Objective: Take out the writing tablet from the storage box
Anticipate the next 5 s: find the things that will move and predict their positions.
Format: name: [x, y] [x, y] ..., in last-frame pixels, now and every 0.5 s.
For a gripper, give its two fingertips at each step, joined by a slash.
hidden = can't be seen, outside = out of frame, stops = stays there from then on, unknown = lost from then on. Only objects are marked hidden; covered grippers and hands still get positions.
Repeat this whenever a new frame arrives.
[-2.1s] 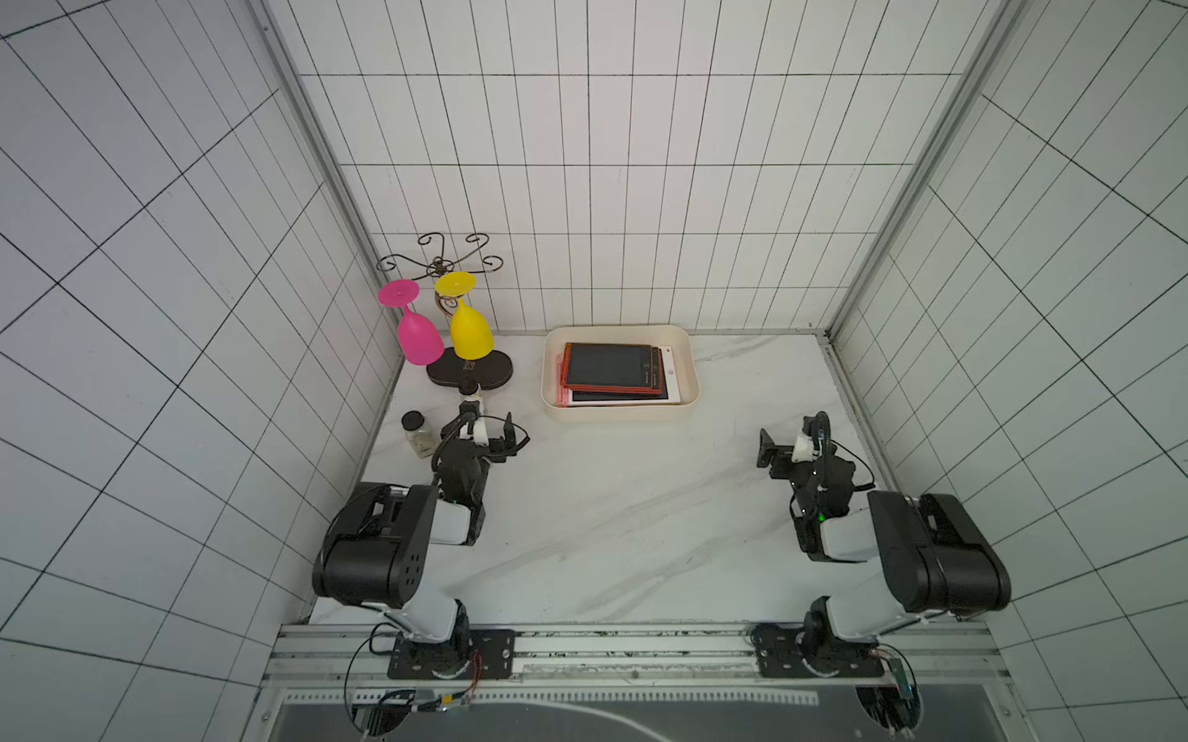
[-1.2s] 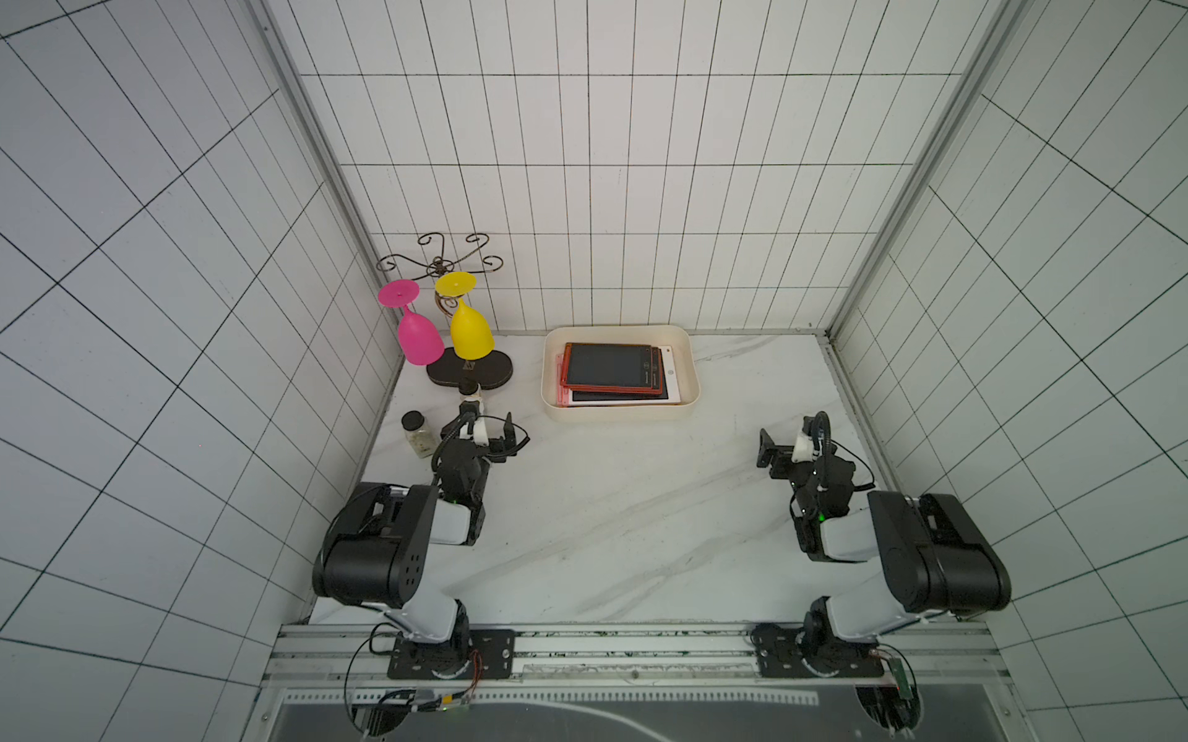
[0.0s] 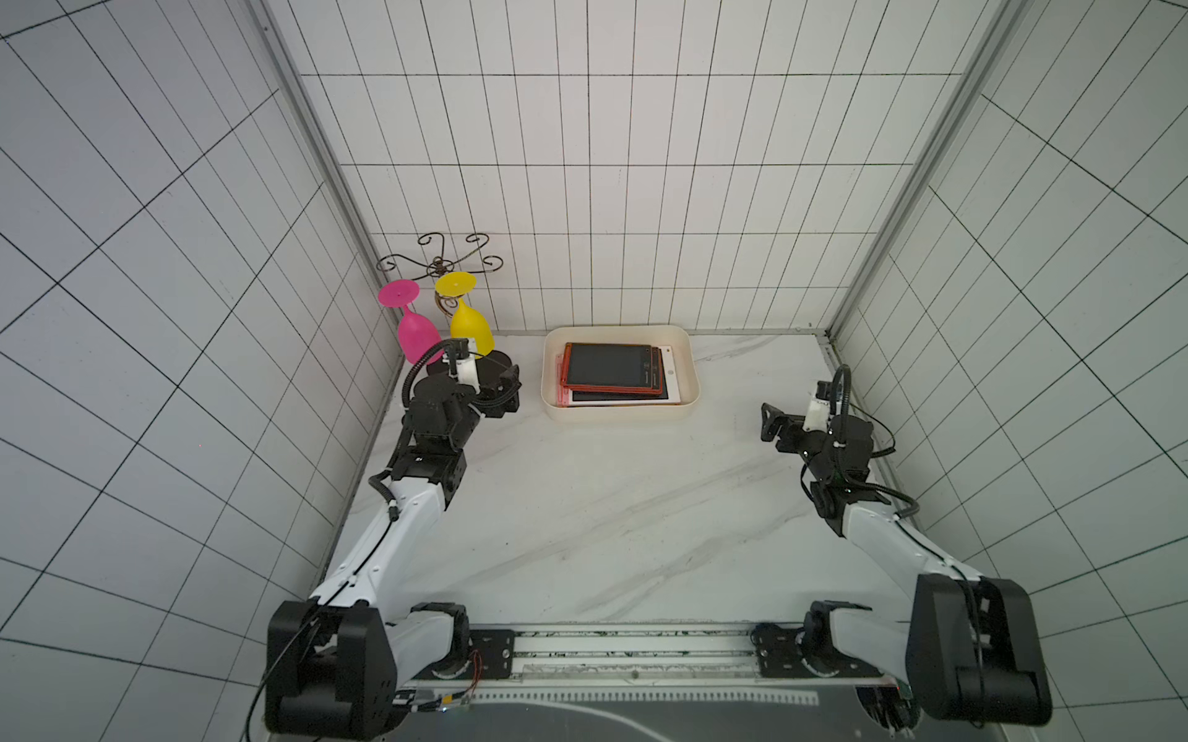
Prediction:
robot's left gripper: [470, 368]/[515, 368] [482, 365]/[524, 364] [504, 368]/[547, 363] [524, 380]/[556, 372] [530, 386]/[555, 380] [533, 387]/[554, 382] [535, 400]/[549, 397] [539, 394]/[547, 392] [546, 385]/[547, 385] [553, 392]/[554, 392] [555, 398]/[556, 398]
robot's right gripper: [764, 406]/[807, 411] [771, 410]/[810, 421] [746, 360]/[774, 371] [671, 338]/[695, 346] [649, 355]/[668, 361] [643, 358]/[661, 364] [639, 360]/[658, 365] [642, 365]/[661, 370] [643, 367]/[662, 372] [633, 376]/[652, 381] [626, 373]/[645, 377]

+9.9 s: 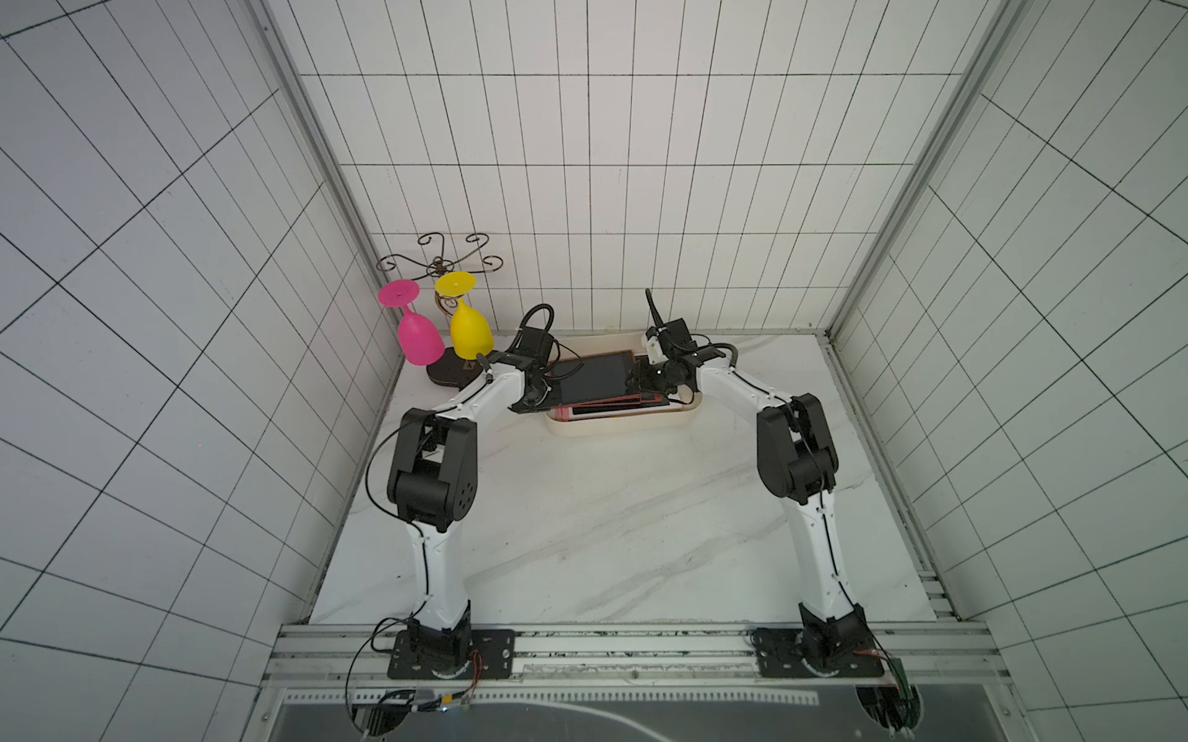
red writing tablet: [592, 378] [592, 379] [590, 378] [585, 371] [580, 366] [581, 363] [603, 360] [658, 328] [714, 336] [740, 358] [756, 364]
robot's right gripper: [625, 383]/[639, 385] [623, 385]/[639, 387] [622, 387]/[638, 389] [614, 368]/[627, 372] [605, 360]/[615, 365] [613, 362]/[615, 363] [635, 358]/[636, 358] [700, 335]/[701, 336] [759, 350]/[760, 351] [779, 366]/[780, 367] [797, 366]/[798, 367]

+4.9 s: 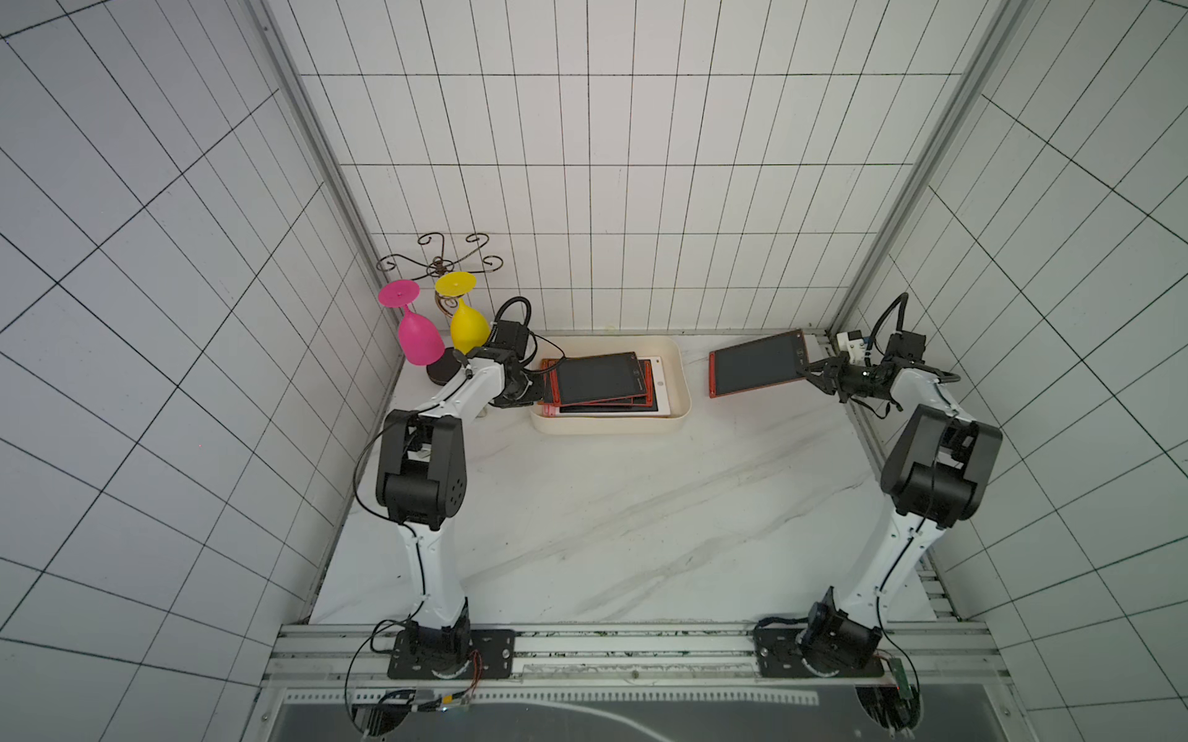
robot's left gripper: [533, 399]/[534, 398] [533, 398]/[533, 398] [532, 395]/[533, 395] [532, 395]/[533, 395] [533, 397]/[533, 397] [533, 397]/[534, 397] [528, 399]/[539, 397] [510, 379]/[543, 372] [518, 387]/[539, 382] [523, 390]/[537, 387] [534, 393]/[535, 393]
robot's right gripper: [797, 369]/[797, 370] [793, 370]/[794, 371] [787, 374]/[787, 375] [786, 369]/[786, 371] [785, 375]/[788, 380] [788, 374]/[799, 386] [755, 324]/[785, 337] [662, 334]/[688, 340] [632, 376]/[657, 380] [632, 385]/[655, 389] [629, 387]/[646, 390]

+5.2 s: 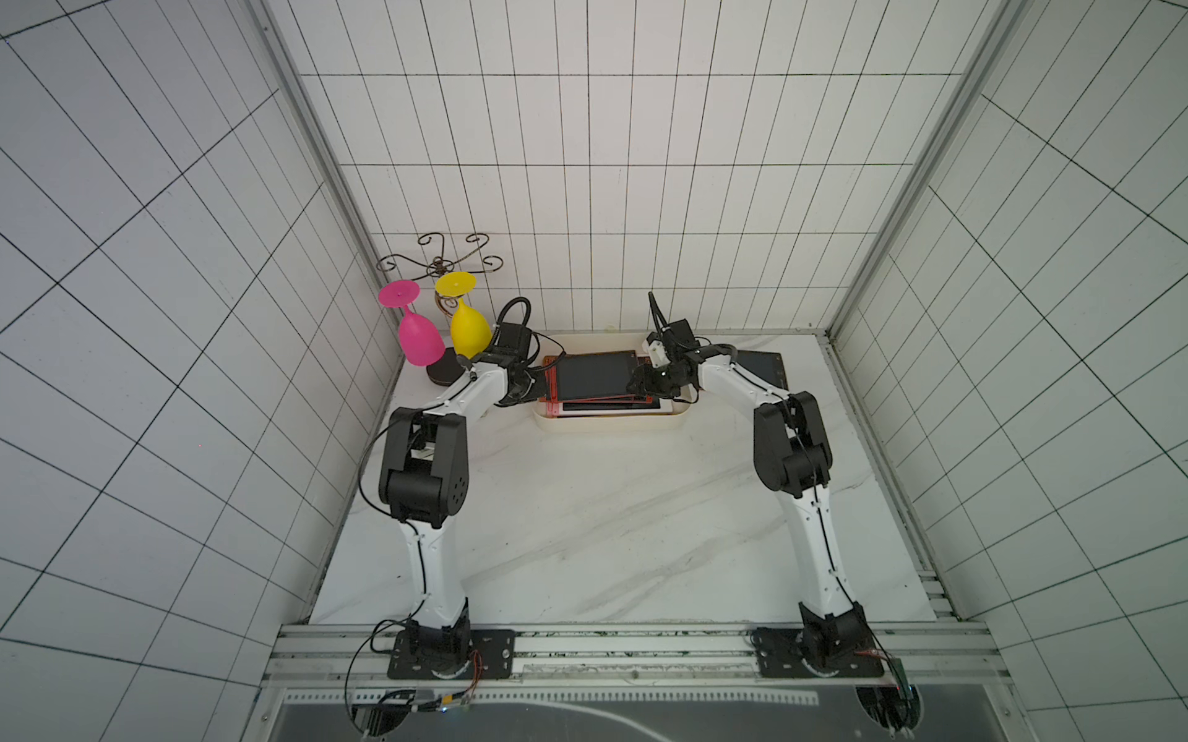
red writing tablet: [598, 377] [592, 377] [585, 380] [581, 378] [579, 378] [577, 380] [575, 375] stops
robot's right gripper: [627, 389]/[644, 391] [616, 379]/[629, 383] [619, 367]/[635, 371] [620, 376]/[638, 380] [610, 386]/[629, 391] [607, 384]/[623, 390] [606, 370]/[618, 377] [606, 373]/[620, 381] [606, 369]/[616, 377] [595, 371]/[602, 381] [599, 360]/[607, 368]

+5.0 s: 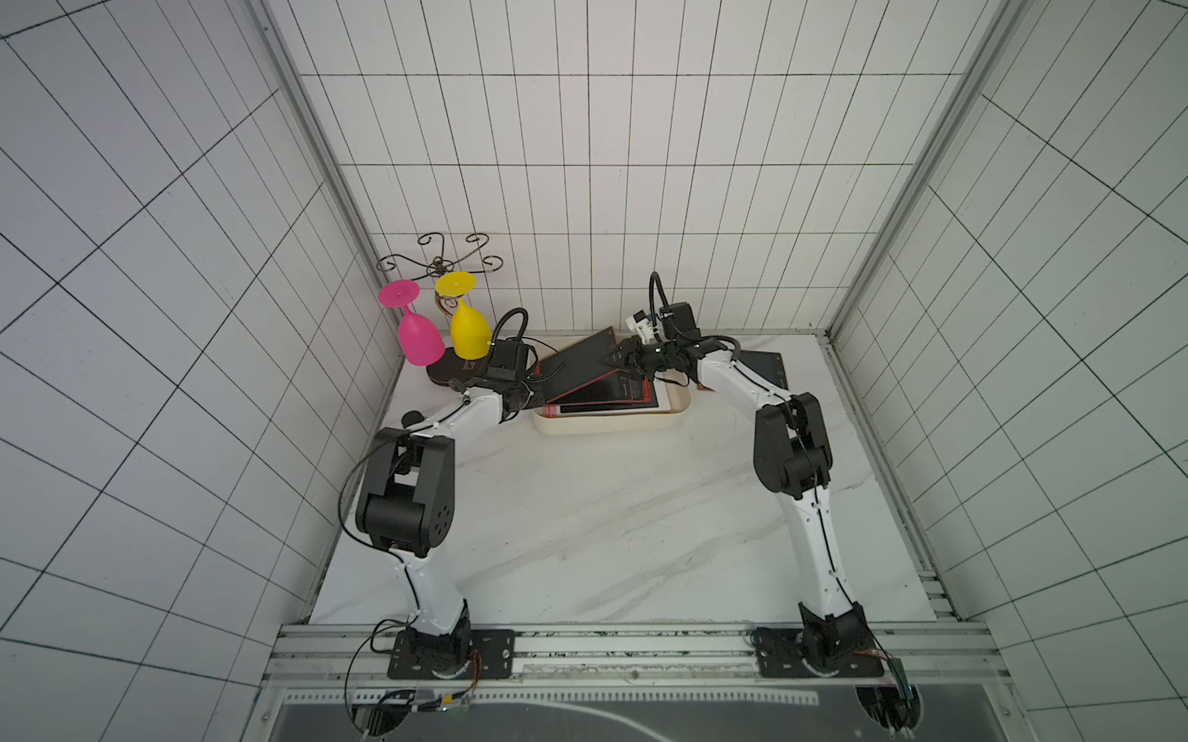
red writing tablet: [577, 367] [576, 361] [591, 356] [639, 341] [698, 369] [745, 396] [740, 418] [742, 424] [751, 424] stops
robot's right gripper: [599, 360]/[607, 368] [606, 366]/[606, 367] [619, 358]/[620, 359] [677, 348]/[678, 350] [756, 382]/[757, 383] [784, 411]/[784, 412] [778, 432]/[778, 433] [777, 445]/[777, 447] [789, 444]/[793, 454] [797, 433]/[807, 448] [793, 414]/[814, 432]

